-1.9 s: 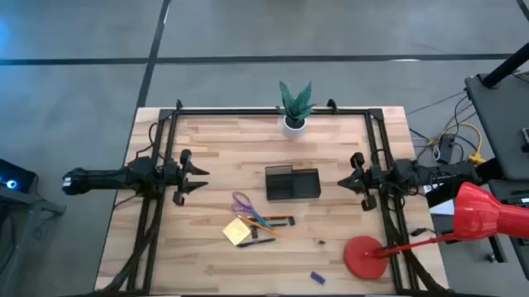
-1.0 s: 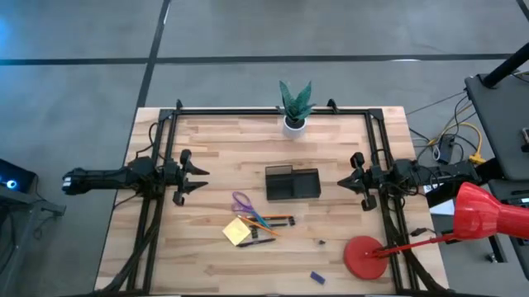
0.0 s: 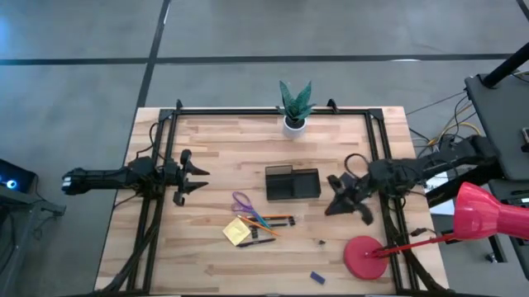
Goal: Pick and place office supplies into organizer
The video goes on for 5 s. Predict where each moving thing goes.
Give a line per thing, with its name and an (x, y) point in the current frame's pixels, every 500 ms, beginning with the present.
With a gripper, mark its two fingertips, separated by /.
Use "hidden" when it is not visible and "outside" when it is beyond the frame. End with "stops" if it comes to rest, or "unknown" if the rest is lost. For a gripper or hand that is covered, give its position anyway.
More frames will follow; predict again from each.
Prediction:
robot's right gripper: (321, 213)/(321, 213) (322, 195)/(322, 195) (327, 218)/(327, 213) (334, 240)/(330, 229) (321, 250)/(319, 238) (316, 250)/(315, 238) (314, 251)/(314, 239) (314, 251)/(314, 239) (314, 251)/(314, 239) (314, 251)/(314, 239) (318, 253)/(317, 242)

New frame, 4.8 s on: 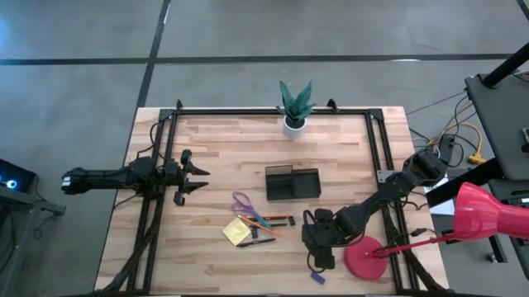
robot's right gripper: (314, 251)/(314, 239) (327, 255)/(324, 243) (327, 247)/(326, 235) (321, 249)/(320, 238) (321, 247)/(321, 236) (322, 243)/(322, 238) (318, 239)/(318, 238) (302, 224)/(302, 223) (285, 195)/(285, 194) (275, 194)/(276, 193) (279, 199)/(284, 192)

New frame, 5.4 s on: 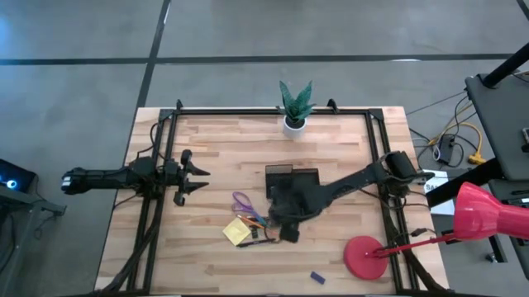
robot's right gripper: (286, 222)/(289, 213) (287, 224)/(289, 213) (286, 228)/(289, 218) (287, 225)/(289, 215) (289, 223)/(290, 218) (290, 222)/(291, 221) (293, 219)/(293, 219) (281, 199)/(281, 199) (275, 187)/(275, 187) (276, 188)/(276, 187) (271, 196)/(274, 190)

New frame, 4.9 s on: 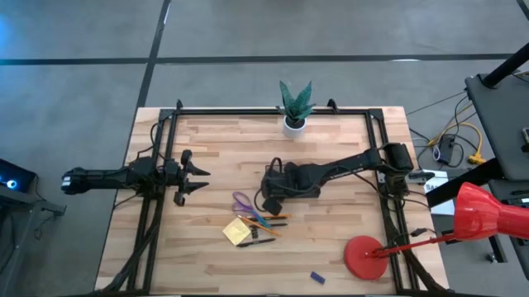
robot's right gripper: (272, 192)/(274, 188) (271, 224)/(271, 213) (266, 234)/(259, 226) (260, 236)/(253, 230) (258, 235)/(255, 232) (255, 231)/(255, 230) (248, 217)/(248, 217) (270, 196)/(270, 196) (284, 195)/(284, 195) (285, 190)/(285, 190) (284, 187)/(284, 187)

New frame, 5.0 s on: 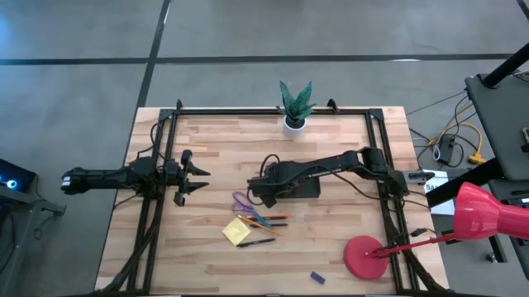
purple-handled scissors: (248, 208) (248, 208) (248, 208) (248, 208) (248, 208) (248, 208) (252, 206) (256, 205) (258, 204) (256, 204) hidden
robot's right gripper: (284, 187)/(284, 187) (273, 192)/(276, 187) (253, 213)/(256, 207) (249, 212)/(254, 204) (240, 205)/(244, 197) (237, 205)/(239, 197) (239, 205)/(241, 200) (242, 205)/(244, 200) (245, 207)/(246, 203) (241, 205)/(242, 203) (236, 184)/(238, 182)

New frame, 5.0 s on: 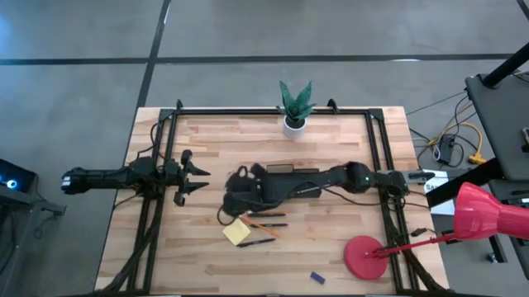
purple-handled scissors: hidden (262, 154) (267, 152) (268, 150) (269, 148) (269, 147) (269, 148) (268, 160) (270, 163) stops
robot's right gripper: (236, 184)/(238, 182) (257, 147)/(260, 146) (263, 139)/(266, 138) (267, 147)/(270, 146) (265, 139)/(268, 138) (267, 128)/(270, 127) (264, 139)/(267, 138) (261, 155)/(265, 153) (258, 168)/(265, 165) (264, 213)/(266, 206) (278, 229)/(278, 223)

